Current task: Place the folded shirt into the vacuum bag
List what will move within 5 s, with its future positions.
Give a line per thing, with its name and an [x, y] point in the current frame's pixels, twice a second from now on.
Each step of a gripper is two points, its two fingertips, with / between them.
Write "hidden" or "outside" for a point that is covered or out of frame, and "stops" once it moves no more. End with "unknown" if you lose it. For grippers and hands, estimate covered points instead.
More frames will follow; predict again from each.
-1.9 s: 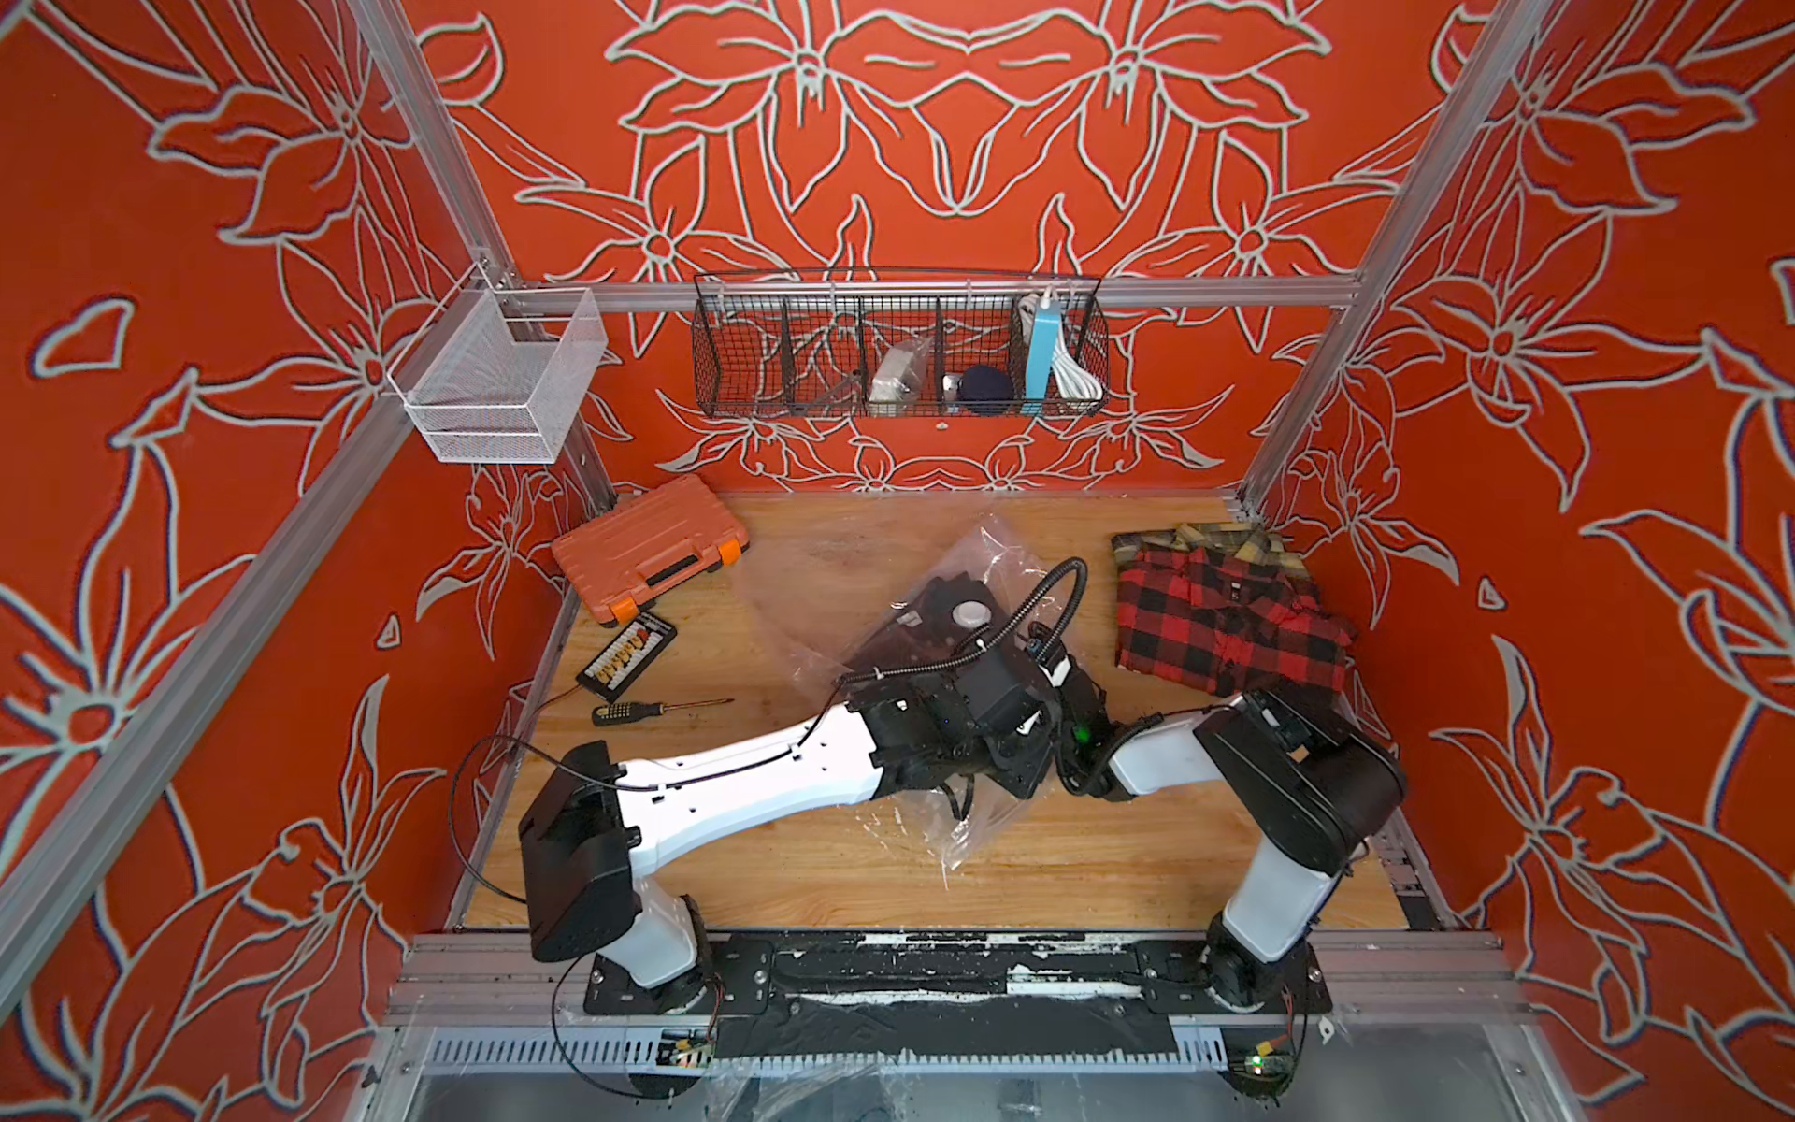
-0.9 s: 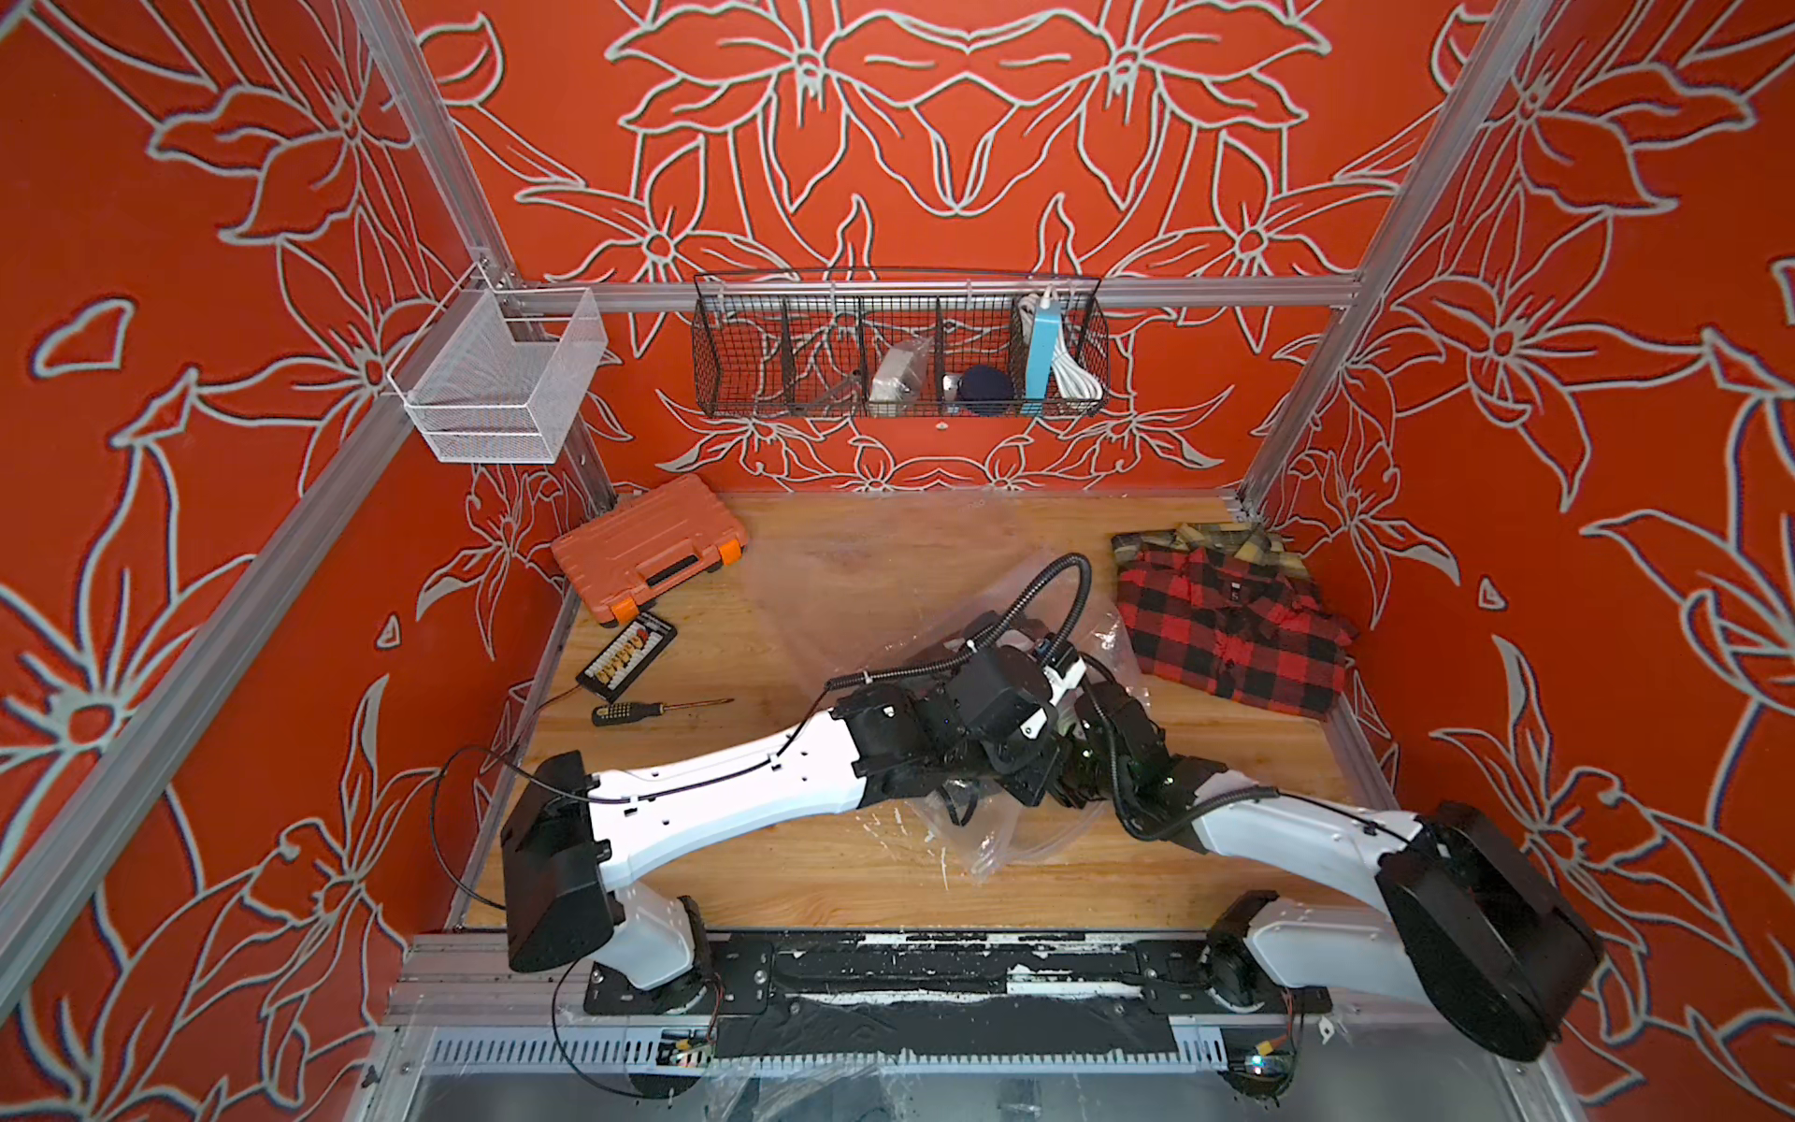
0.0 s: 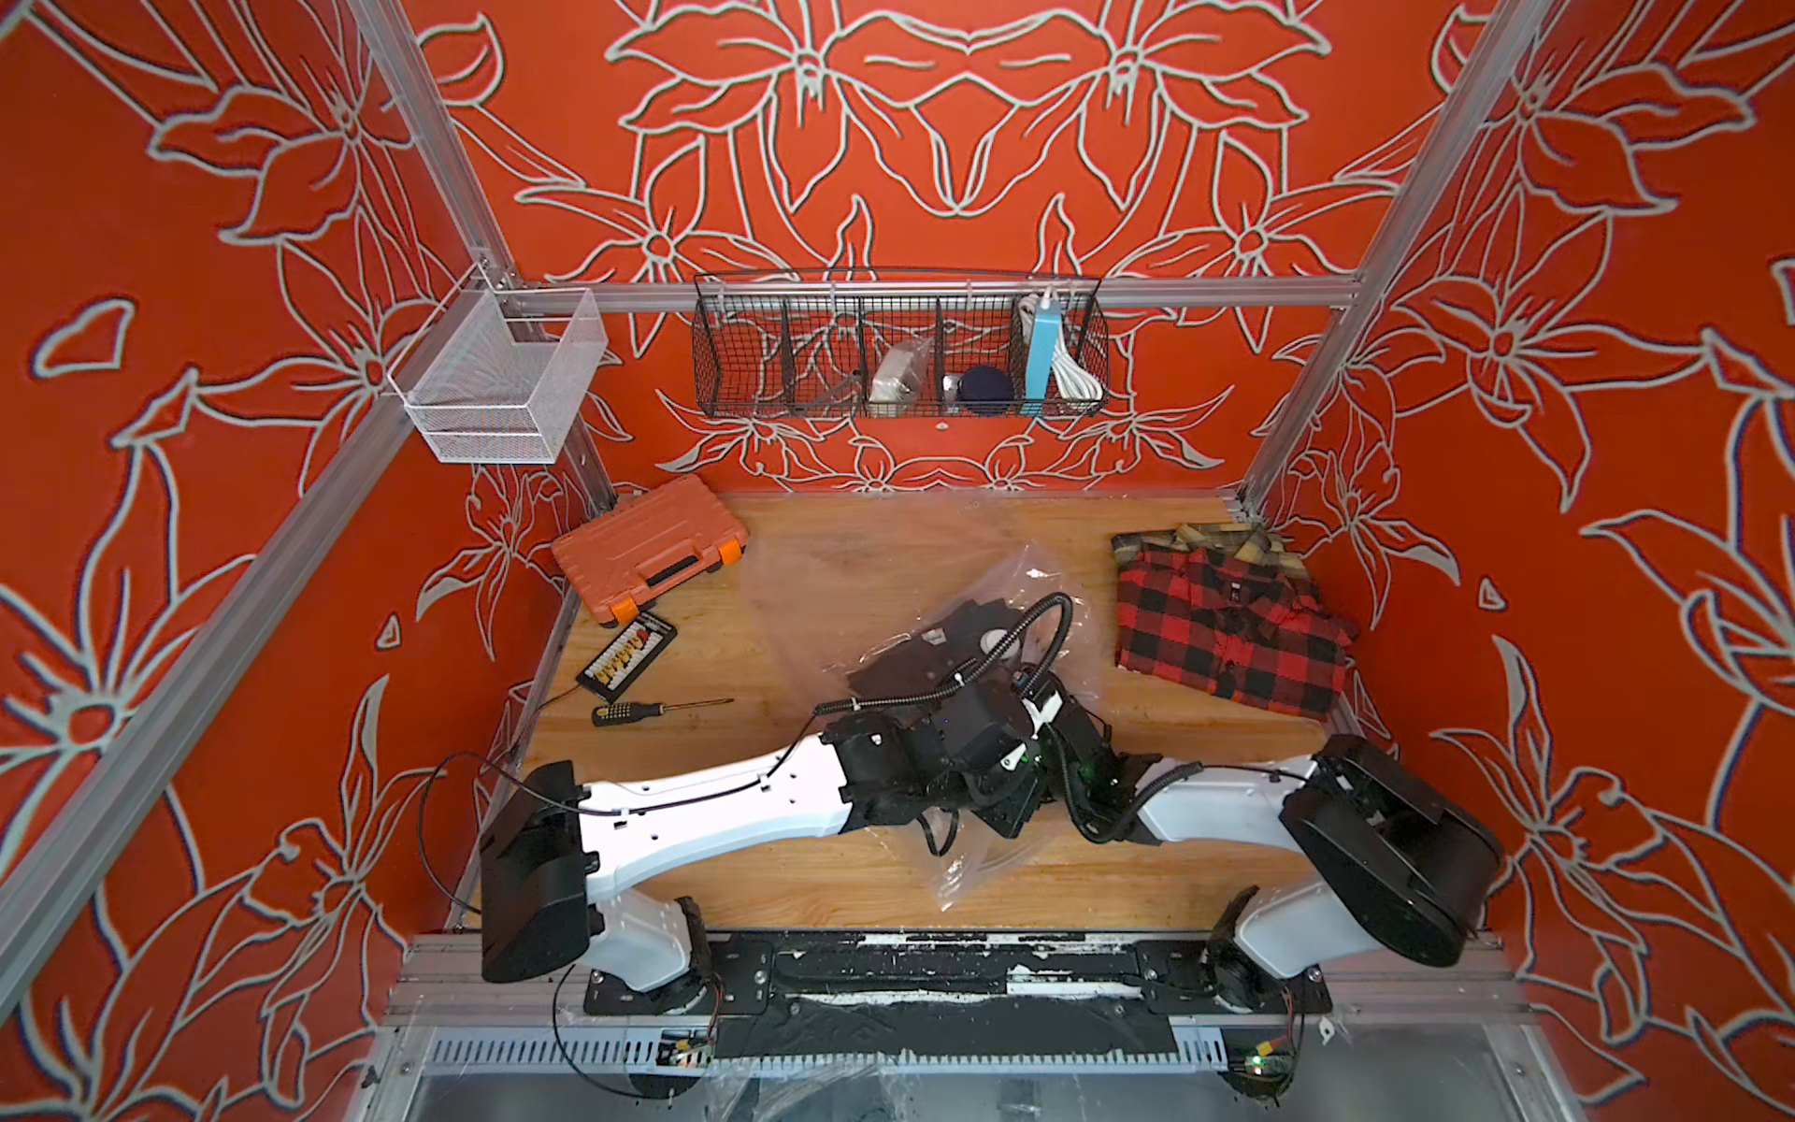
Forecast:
clear plastic vacuum bag: [912, 676] [875, 673] [886, 673] [887, 675] [890, 664] [904, 649] [913, 672] [902, 682] [891, 685] [877, 692] [867, 684]
dark grey folded shirt: [942, 690] [926, 707] [948, 718] [948, 717] [943, 699] [949, 675] [967, 709] [973, 715] [969, 712] [945, 698] [937, 697]
robot's left gripper: [1041, 790]/[1041, 790] [1005, 752]/[1005, 752] [987, 721]/[987, 721] [992, 729]/[992, 729] [957, 685]/[957, 685] [964, 652]/[964, 652] [1023, 733]/[1023, 733] [1059, 743]/[1059, 743] [1099, 761]/[1099, 761] [1098, 783]/[1098, 783] [1088, 740]/[1089, 741]
robot's right gripper: [965, 751]/[972, 757] [962, 734]/[987, 750] [1066, 750]/[1113, 757] [1073, 775]/[1110, 781] [1050, 721]/[1050, 722] [1077, 668]/[1077, 668] [1099, 695]/[1115, 705] [1084, 754]/[1112, 772] [1049, 760]/[1063, 776] [1009, 729]/[1009, 730] [995, 718]/[996, 719]

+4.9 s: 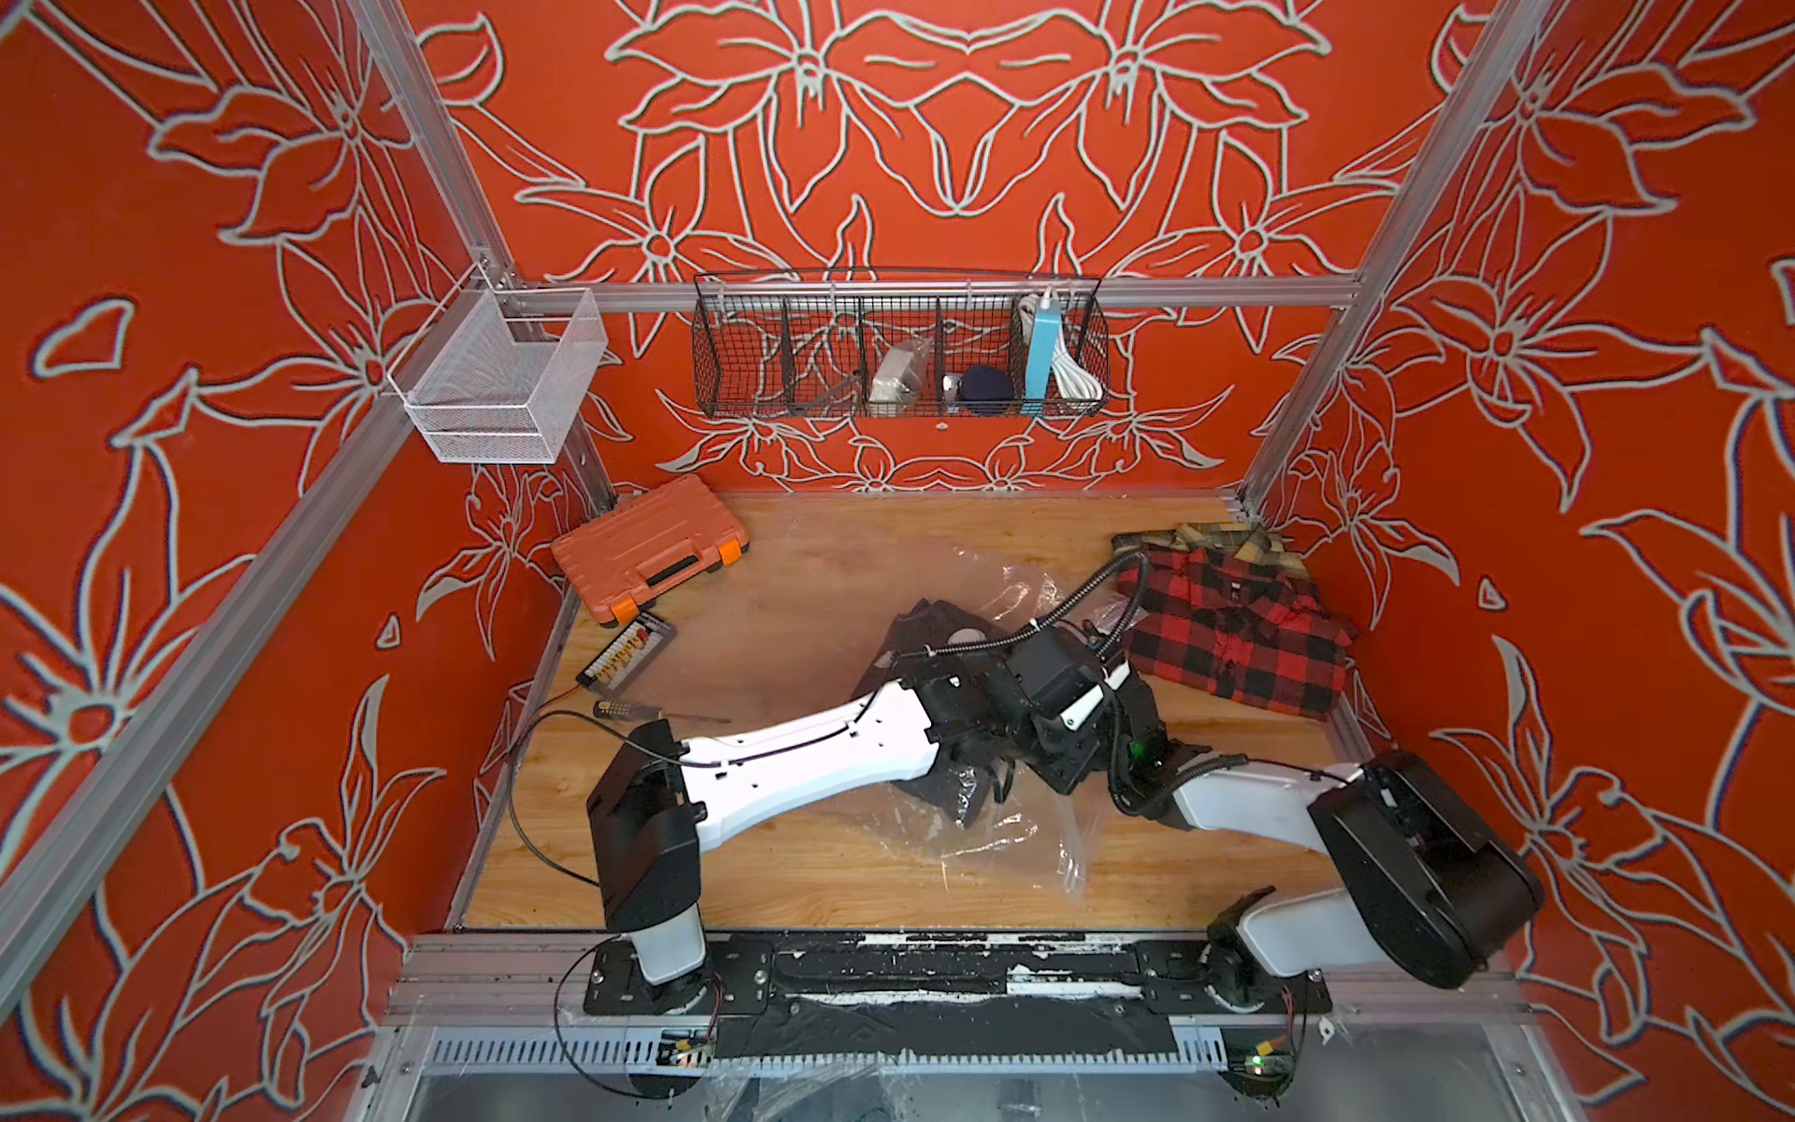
clear plastic vacuum bag: [869, 684] [857, 682] [852, 681] [846, 678] [844, 674] [857, 681] [864, 687] [869, 701] [869, 701] [872, 697] [906, 693]
dark grey folded shirt: [942, 698] [916, 692] [901, 686] [893, 681] [894, 684] [925, 705] [931, 707] [923, 701] [923, 704] [925, 702] [939, 697]
robot's left gripper: [1090, 751]/[1090, 751] [1076, 751]/[1076, 751] [1065, 752]/[1065, 752] [1046, 753]/[1046, 753] [1043, 746]/[1043, 746] [1058, 721]/[1059, 722] [1046, 729]/[1058, 736] [996, 752]/[1028, 765] [856, 779]/[890, 780] [862, 757]/[894, 755] [890, 705]/[921, 704]
robot's right gripper: [999, 713]/[999, 714] [963, 723]/[963, 723] [946, 690]/[946, 691] [923, 690]/[923, 690] [921, 683]/[936, 698] [985, 714]/[1015, 740] [1077, 710]/[1121, 737] [1046, 645]/[1095, 646] [964, 670]/[1005, 664] [971, 709]/[1012, 701] [975, 745]/[1014, 743]

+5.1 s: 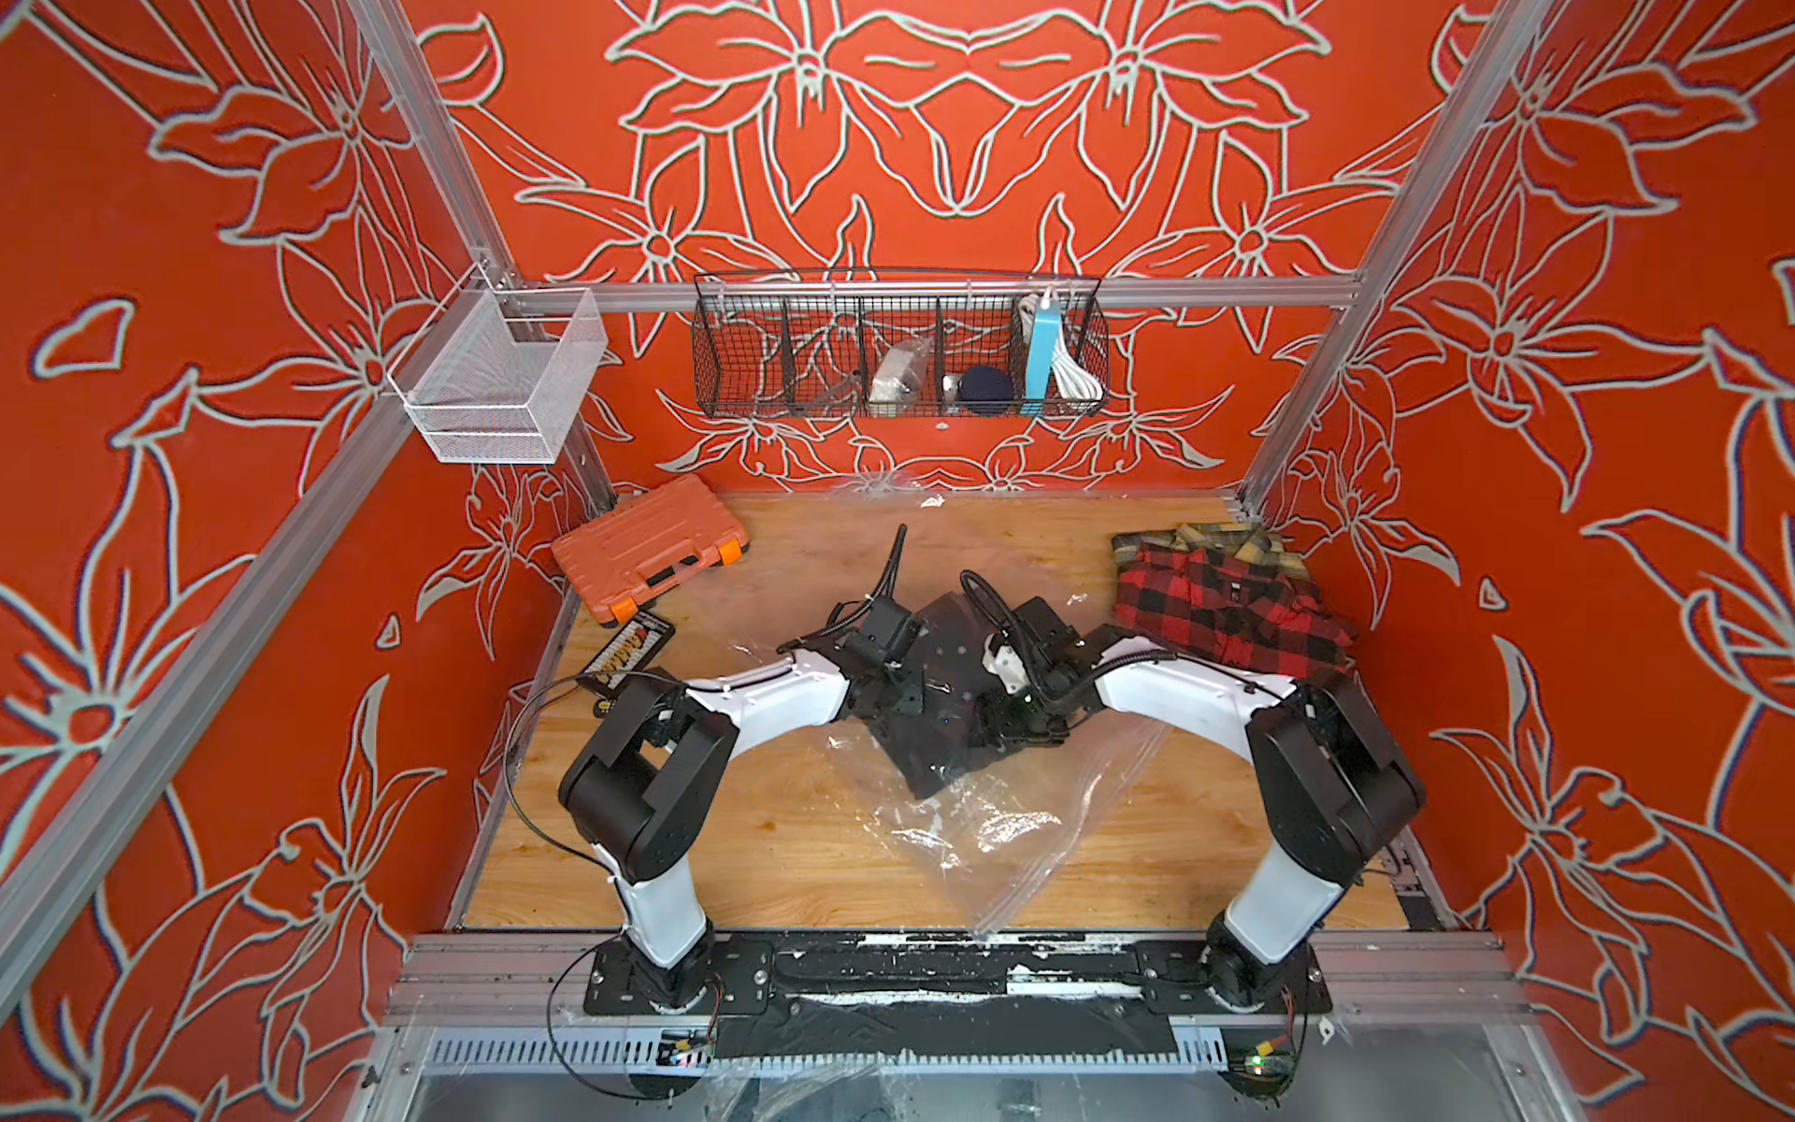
clear plastic vacuum bag: [914, 693] [922, 697] [926, 695] [938, 680] [927, 672] [922, 667] [913, 665] [909, 665] [878, 665] stops
dark grey folded shirt: [942, 696] [954, 696] [952, 696] [935, 685] [927, 675] [918, 673] [904, 670] [897, 668] [864, 665] stops
robot's left gripper: [890, 693]/[921, 691] [901, 725]/[933, 725] [905, 773]/[938, 775] [862, 706]/[894, 702] [843, 695]/[877, 691] [851, 749]/[885, 747] [848, 739]/[883, 739] [868, 732]/[906, 738] [846, 730]/[887, 736] [861, 743]/[901, 749] [864, 750]/[903, 755]
robot's right gripper: [968, 744]/[1006, 744] [999, 664]/[1039, 664] [996, 715]/[1036, 712] [930, 757]/[966, 755] [941, 720]/[976, 722] [972, 728]/[1010, 726] [942, 719]/[980, 715] [967, 695]/[1004, 697] [928, 698]/[966, 697] [1121, 638]/[1192, 638] [1117, 644]/[1176, 642]

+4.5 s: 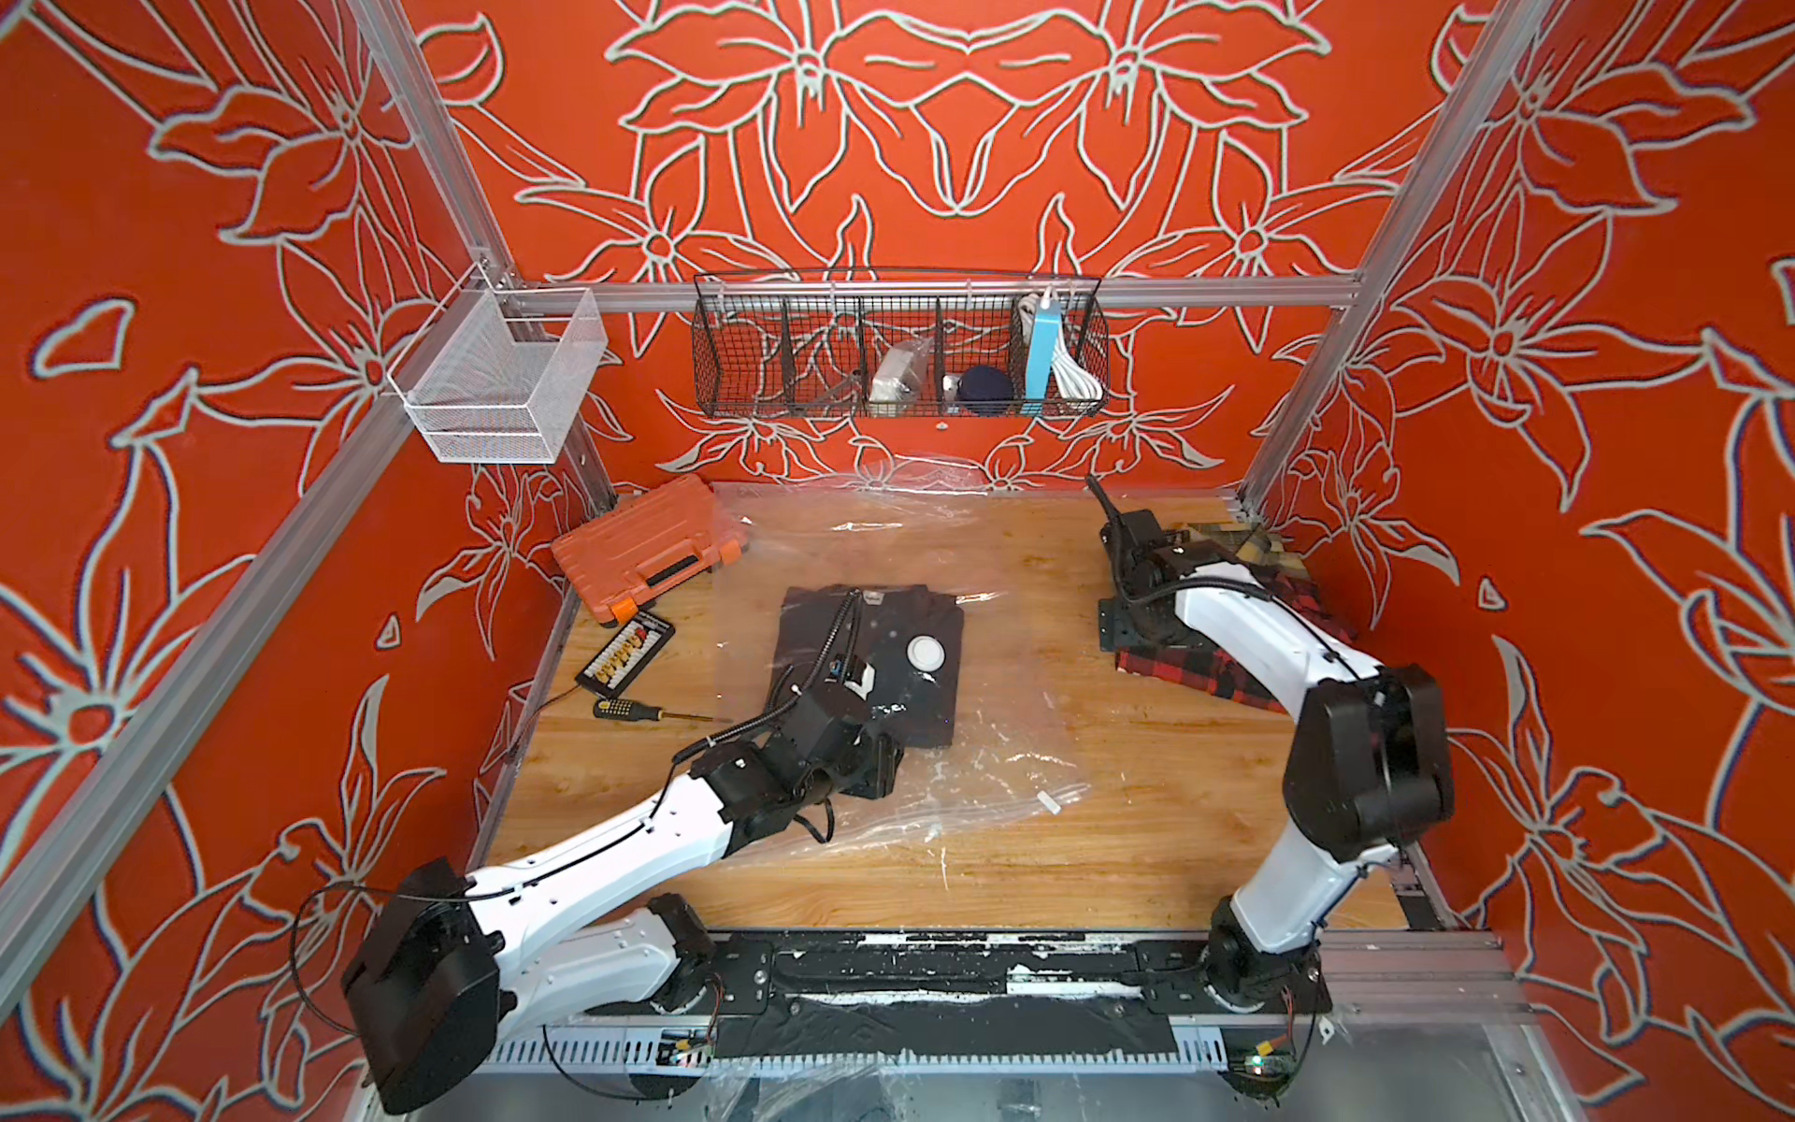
clear plastic vacuum bag: [881, 665] [881, 665] [881, 665] [880, 665] [876, 667] [853, 666] stops
red and black plaid shirt: [1231, 628] [1230, 632] [1229, 635] [1187, 652] [1123, 685] [1066, 717] [1039, 729] [1032, 729] [1032, 729] [1029, 718] [1026, 716]
robot's left gripper: [861, 743]/[901, 749] [864, 750]/[903, 755] [862, 755]/[901, 759] [874, 749]/[912, 753] [881, 737]/[921, 740] [830, 694]/[870, 689] [808, 682]/[847, 674] [857, 699]/[898, 695] [907, 708]/[942, 710] [951, 714]/[952, 714] [914, 761]/[928, 761]
robot's right gripper: [1121, 638]/[1192, 638] [1117, 644]/[1176, 642] [1146, 661]/[1146, 661] [1081, 653]/[1081, 653] [1012, 717]/[1013, 717] [962, 723]/[963, 723] [911, 729]/[955, 720] [1096, 751]/[1154, 767] [1101, 747]/[1154, 767] [1100, 737]/[1103, 738] [1083, 711]/[1088, 713]

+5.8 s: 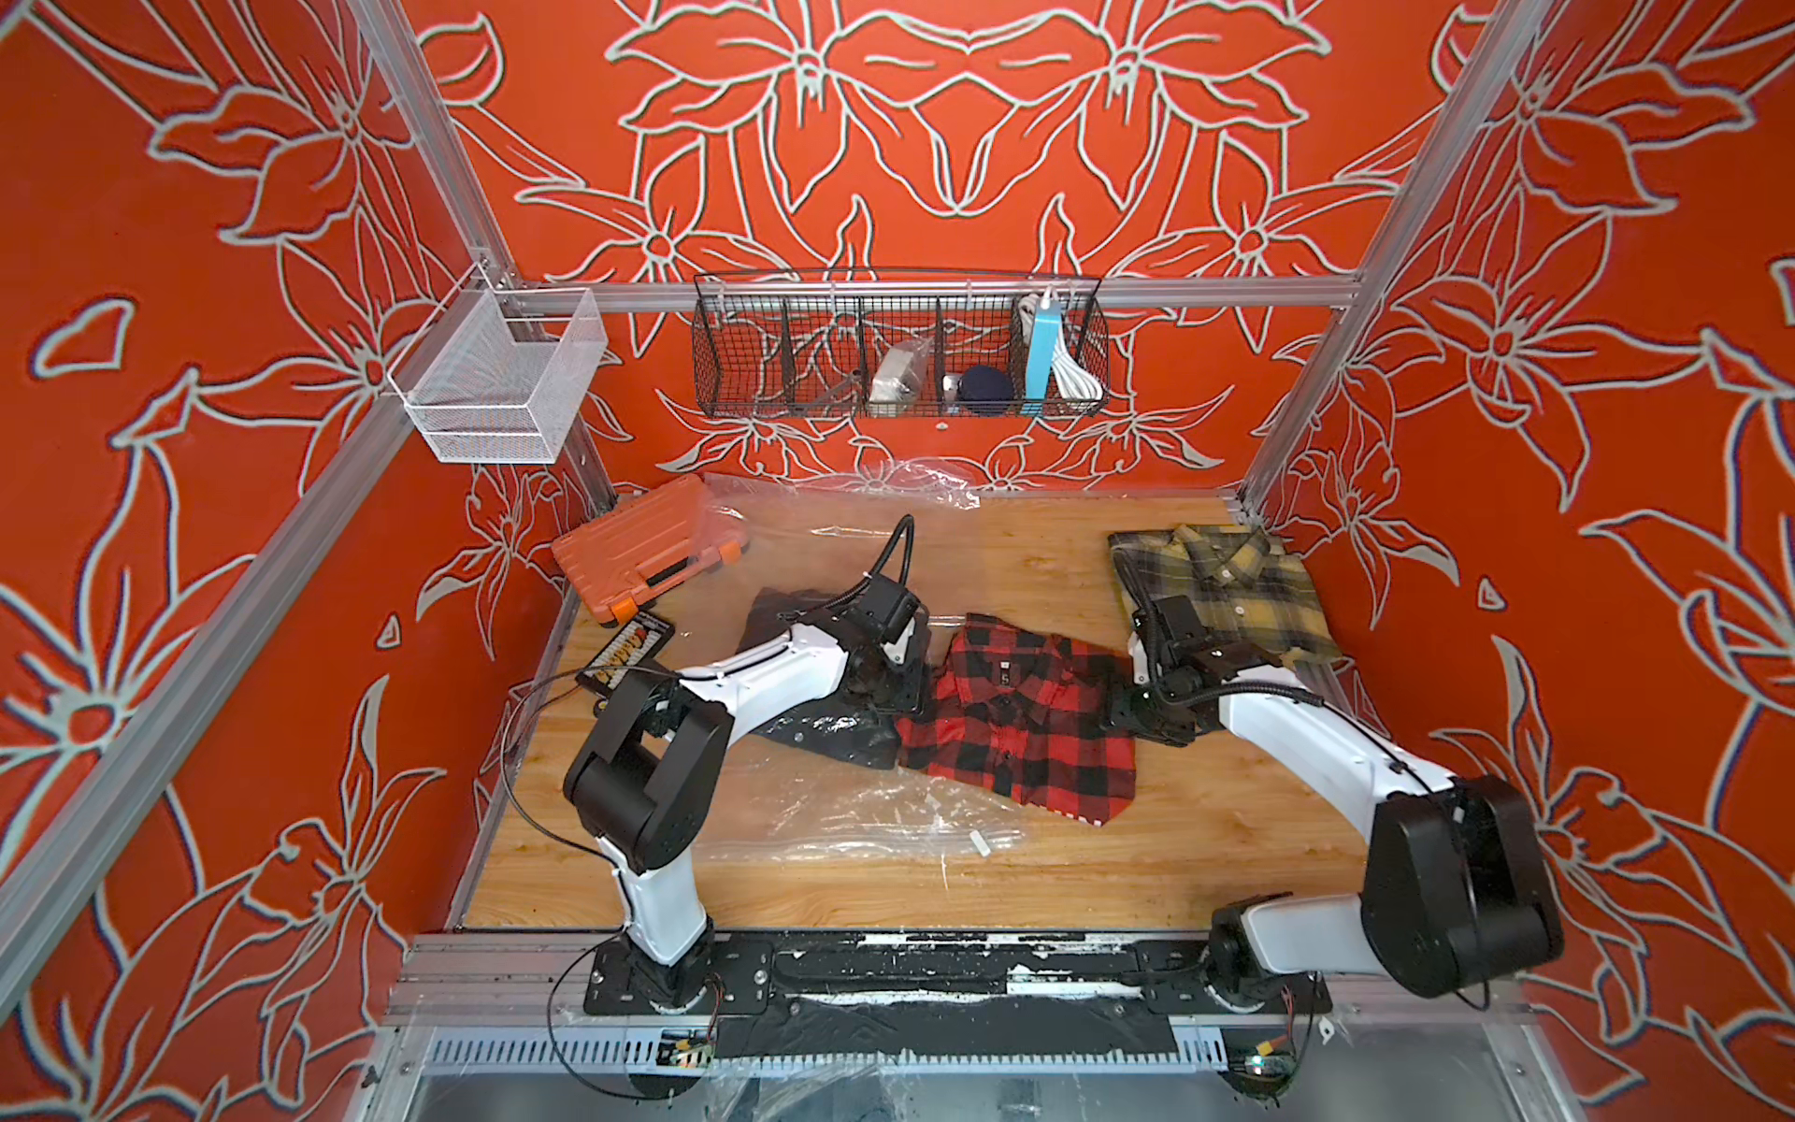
robot's left gripper: [892, 700]/[929, 702] [949, 692]/[951, 692] [989, 640]/[989, 640] [968, 662]/[968, 662] [913, 662]/[948, 658] [922, 719]/[954, 719] [943, 741]/[943, 741] [940, 736]/[940, 736] [925, 766]/[935, 767] [925, 705]/[953, 707] [967, 703]/[991, 703]
robot's right gripper: [1099, 717]/[1140, 727] [1103, 700]/[1103, 700] [1127, 664]/[1127, 664] [1132, 706]/[1132, 706] [1137, 686]/[1181, 713] [1122, 747]/[1162, 770] [1084, 680]/[1085, 682] [1127, 730]/[1137, 743] [1122, 718]/[1159, 756] [1097, 701]/[1116, 724] [1118, 710]/[1121, 713]

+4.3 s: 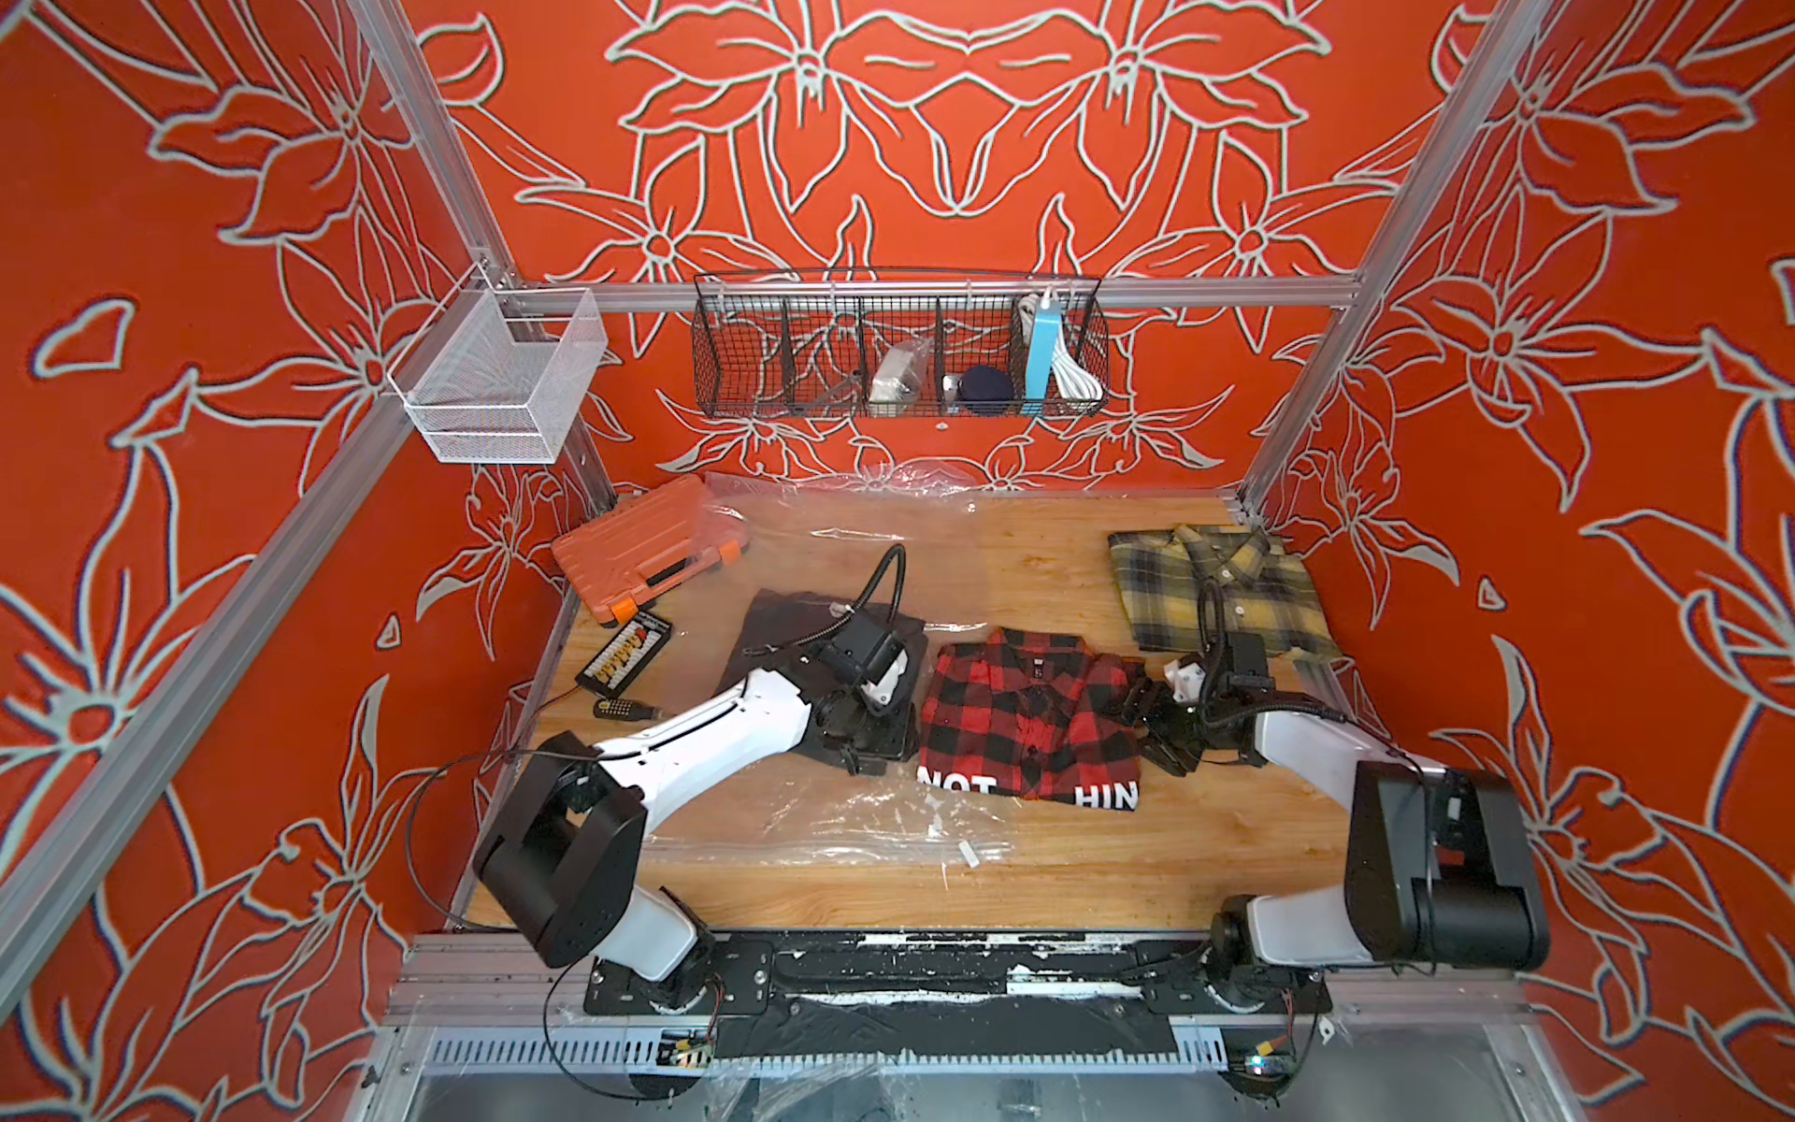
red and black plaid shirt: [1032, 718] [1033, 715] [1034, 712] [1033, 710] [1022, 710] [1015, 710] [1009, 712] [1013, 709] [997, 690] [937, 656] [913, 675]
robot's left gripper: [890, 747]/[918, 749] [981, 703]/[1006, 704] [935, 703]/[959, 702] [995, 705]/[1017, 704] [982, 705]/[1003, 705] [970, 732]/[991, 733] [954, 730]/[975, 730] [856, 702]/[879, 698] [815, 700]/[838, 691] [739, 683]/[768, 667] [765, 695]/[785, 683]
robot's right gripper: [1102, 714]/[1133, 746] [1108, 713]/[1111, 716] [1118, 705]/[1122, 708] [1104, 681]/[1108, 682] [1055, 682]/[1059, 682] [1030, 680]/[1034, 681] [980, 694]/[1014, 693] [962, 724]/[1022, 706] [1063, 699]/[1072, 695] [931, 651]/[940, 648] [889, 671]/[898, 668]

